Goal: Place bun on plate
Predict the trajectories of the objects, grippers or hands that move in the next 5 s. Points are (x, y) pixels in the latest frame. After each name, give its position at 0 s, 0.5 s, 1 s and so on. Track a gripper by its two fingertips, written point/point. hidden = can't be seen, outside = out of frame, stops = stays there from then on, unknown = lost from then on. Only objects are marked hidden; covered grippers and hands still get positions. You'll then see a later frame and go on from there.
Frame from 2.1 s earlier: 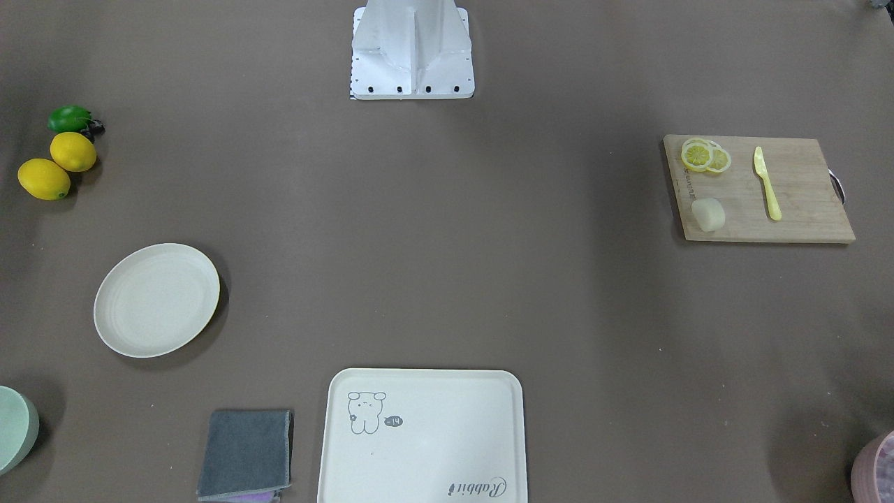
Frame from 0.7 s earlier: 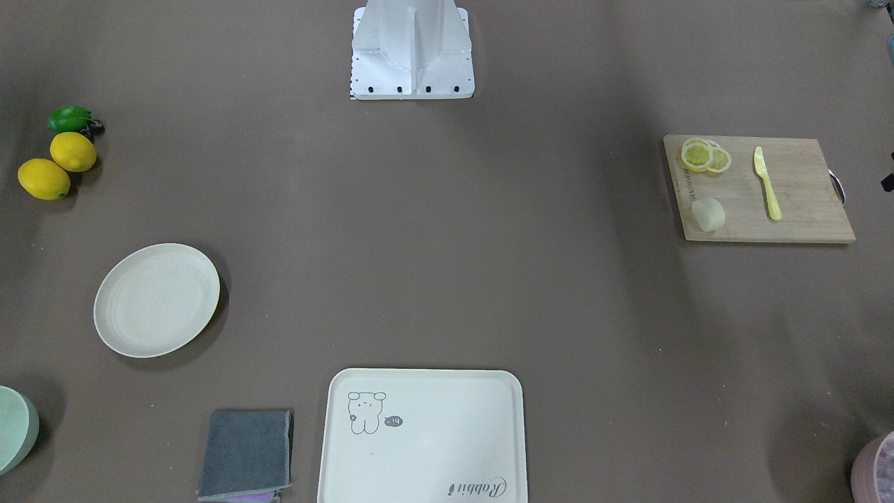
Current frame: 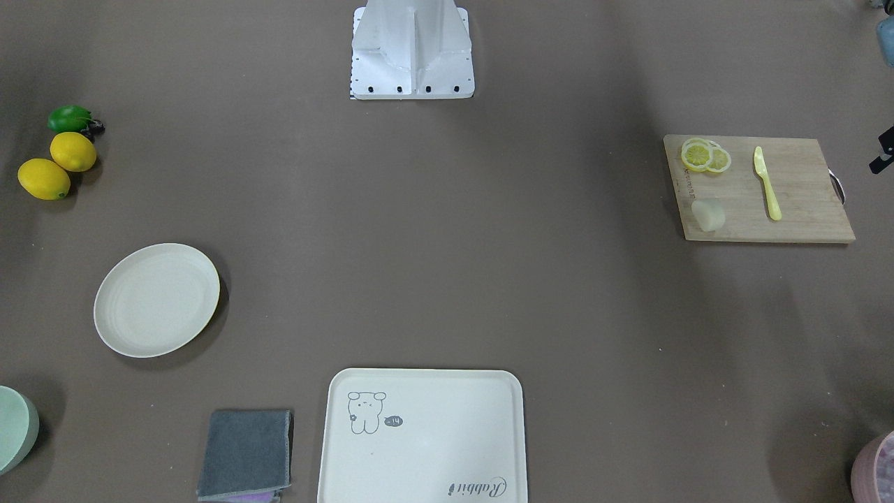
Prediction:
round white plate: (156, 299) (156, 299) (156, 299) (156, 299) (157, 299) (162, 297) (166, 295) (175, 292) (258, 265) (342, 239) (404, 218)
robot's left gripper: outside/(876, 171) outside/(873, 165) outside/(868, 165) outside/(854, 171) outside/(852, 175) (887, 193)/(840, 181) (885, 194)/(838, 181) (884, 194)/(837, 182) (852, 209)/(805, 204) (807, 223)/(761, 222) (750, 221)/(709, 226)
robot's right gripper: outside outside outside outside (95, 270)/(40, 280) (117, 288)/(74, 294) (119, 296)/(94, 298) (121, 295)/(117, 295) (208, 271)/(206, 271) (327, 226)/(325, 226) (361, 206)/(359, 206)

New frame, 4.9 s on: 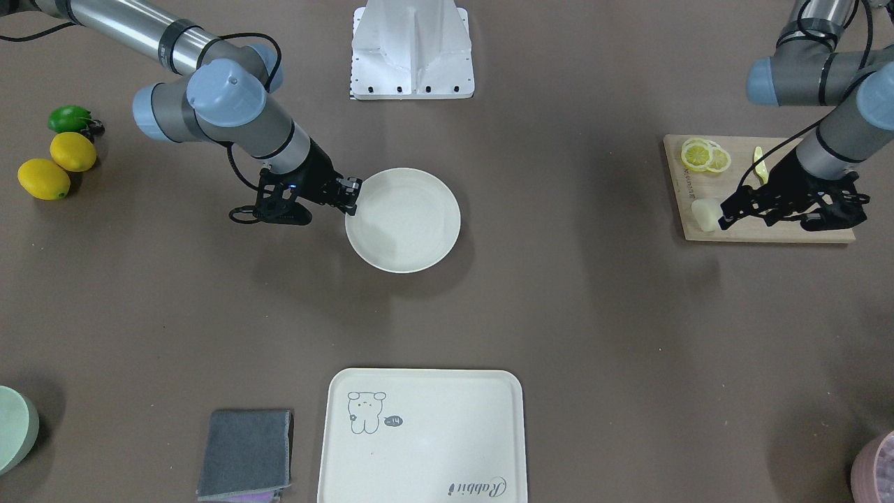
pale bun: (708, 214) (708, 214) (706, 214) (665, 209) (623, 205) (556, 205) (467, 208) (408, 211) stops
robot's left gripper: (762, 223)/(720, 226) (732, 218)/(692, 223) (720, 218)/(686, 222) (703, 219)/(696, 220) (645, 209)/(636, 210) (511, 202)/(502, 204) (435, 207)/(422, 210) (417, 211)/(403, 215) (449, 206)/(404, 207) (526, 200)/(475, 197) (705, 215)/(645, 206)
robot's right gripper: (357, 210)/(355, 210) (365, 202)/(363, 202) (367, 202)/(364, 201) (388, 200)/(359, 197) (376, 205)/(334, 201) (275, 244)/(228, 242) (143, 254)/(92, 256) (108, 249)/(58, 253) (108, 248)/(57, 253) (105, 249)/(54, 253) (64, 256)/(9, 259)

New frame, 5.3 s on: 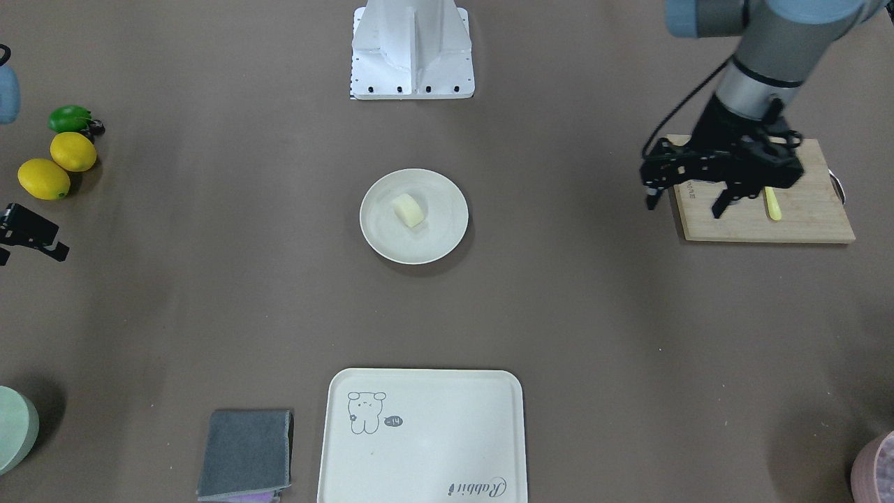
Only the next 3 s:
robot's left gripper: (843, 220)/(776, 204) outside/(878, 170) outside outside stops
robot's right gripper: (10, 257)/outside outside outside outside outside stops

